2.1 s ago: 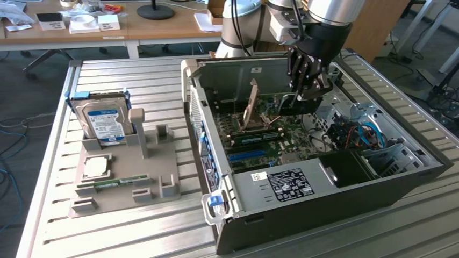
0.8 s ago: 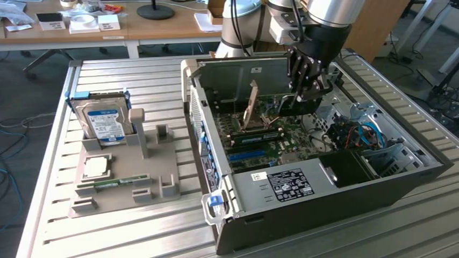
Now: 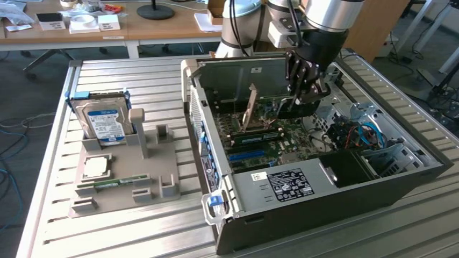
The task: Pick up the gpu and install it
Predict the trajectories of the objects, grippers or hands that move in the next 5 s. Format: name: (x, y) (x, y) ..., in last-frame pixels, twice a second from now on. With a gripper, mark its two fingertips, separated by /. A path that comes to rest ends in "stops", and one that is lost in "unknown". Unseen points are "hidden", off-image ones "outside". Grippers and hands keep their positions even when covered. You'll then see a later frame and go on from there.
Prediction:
graphics card with metal bracket: (278, 111) (277, 113) (277, 114) (276, 116) (275, 117) (274, 118) (273, 119) (273, 119) (272, 120) stops
gripper: (291, 104)/(294, 110) (290, 105)/(293, 111) (289, 107)/(293, 112) (289, 108)/(292, 114) (288, 110)/(291, 115) (287, 110)/(290, 115) (286, 111)/(289, 116) (285, 112)/(288, 118) (285, 113)/(288, 119) stops

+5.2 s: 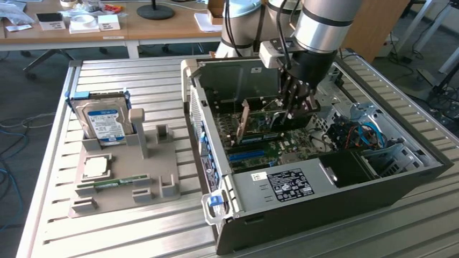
graphics card with metal bracket: (270, 124) (270, 125) (269, 126) (268, 126) (266, 128) (265, 129) (264, 130) (263, 130) (262, 131) stops
gripper: (284, 117)/(287, 123) (282, 119)/(285, 125) (282, 120)/(285, 126) (281, 119)/(284, 125) (279, 120)/(282, 126) (278, 121)/(281, 127) (277, 123)/(280, 128) (277, 123)/(280, 129) (276, 125)/(279, 130) (275, 127)/(278, 132) (274, 128)/(276, 133)

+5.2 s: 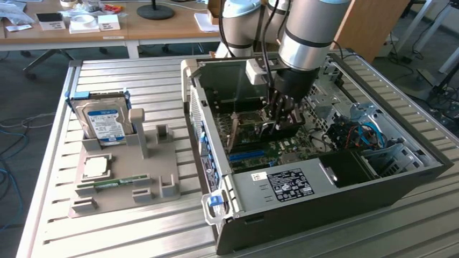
graphics card with metal bracket: (259, 134) (258, 136) (257, 137) (256, 138) (255, 138) (254, 138) stops
gripper: (273, 128)/(275, 133) (272, 129)/(275, 135) (271, 131)/(274, 136) (270, 132)/(272, 137) (269, 132)/(272, 137) (267, 132)/(269, 138) stops

